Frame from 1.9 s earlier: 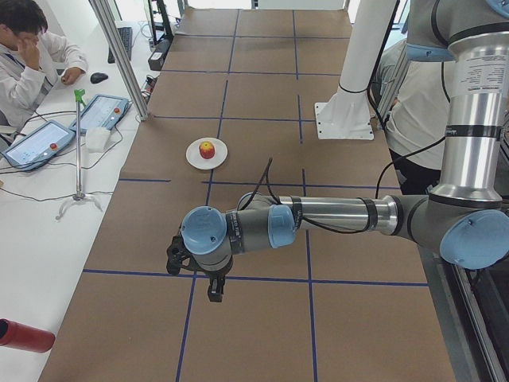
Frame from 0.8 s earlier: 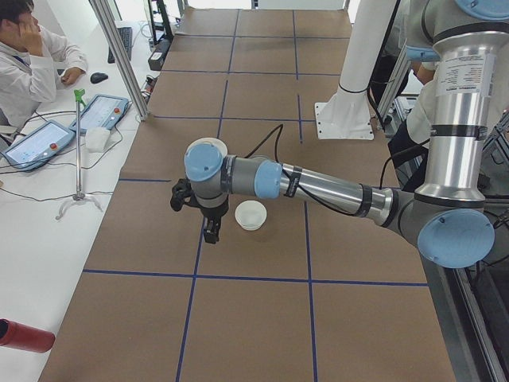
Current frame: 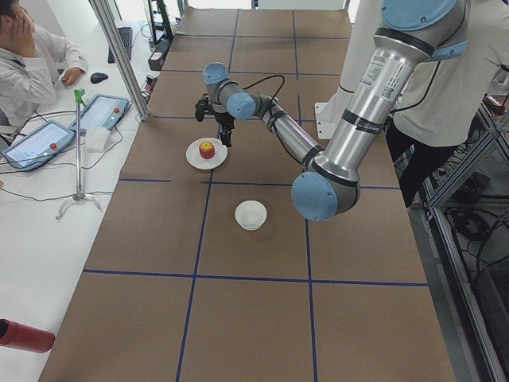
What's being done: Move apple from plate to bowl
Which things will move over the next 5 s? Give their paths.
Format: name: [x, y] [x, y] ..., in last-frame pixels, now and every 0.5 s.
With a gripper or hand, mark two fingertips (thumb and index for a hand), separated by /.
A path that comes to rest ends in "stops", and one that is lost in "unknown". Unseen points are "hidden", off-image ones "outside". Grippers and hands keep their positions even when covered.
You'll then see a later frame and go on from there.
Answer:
red-yellow apple: [207, 150] [207, 150] [207, 150] [207, 150] [207, 150] [207, 150] [204, 148] [209, 154] [220, 167] [231, 184] [242, 202]
human hand on the left: [14, 22]/[21, 14] [9, 23]/[16, 15] [8, 24]/[14, 16] [12, 27]/[18, 18] [16, 31]/[22, 21] [17, 33]/[22, 24] [17, 32]/[21, 24] [17, 32]/[20, 25] [17, 33]/[19, 26] stops
robot's left gripper: [229, 148]/[232, 131] [223, 149]/[224, 132] [213, 151]/[213, 135] [205, 153]/[206, 138] [205, 156]/[206, 140] [207, 159]/[208, 144] [206, 157]/[208, 145] [202, 161]/[205, 148] [222, 183]/[226, 169] [235, 211]/[240, 196] [245, 219]/[249, 204]

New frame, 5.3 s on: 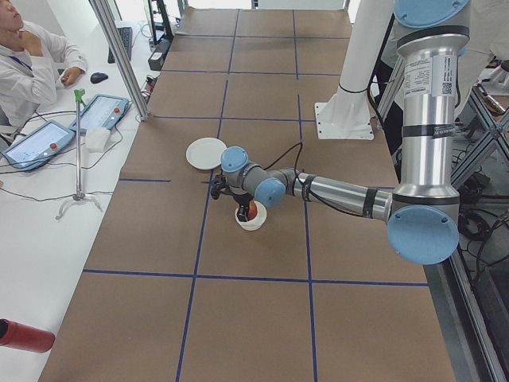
robot's left gripper: [247, 220]/[250, 204] [245, 223]/[249, 208] [251, 221]/[255, 205] [254, 221]/[258, 205] [253, 221]/[257, 205] [252, 220]/[257, 200] [256, 202]/[262, 181] [236, 204]/[245, 182] [223, 252]/[231, 225] [233, 282]/[237, 251] [235, 284]/[239, 254]

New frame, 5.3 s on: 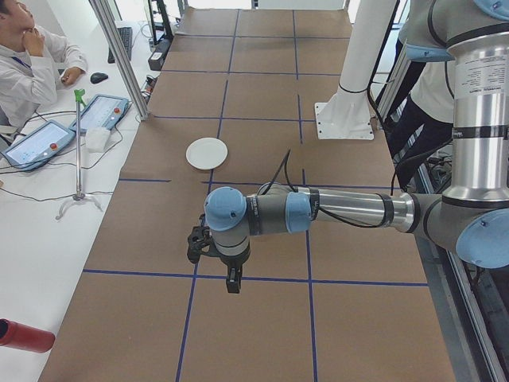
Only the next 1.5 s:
human hand on the right: [62, 78]/[64, 84] [46, 65]/[51, 66] [30, 52]/[38, 48] [18, 41]/[28, 34]

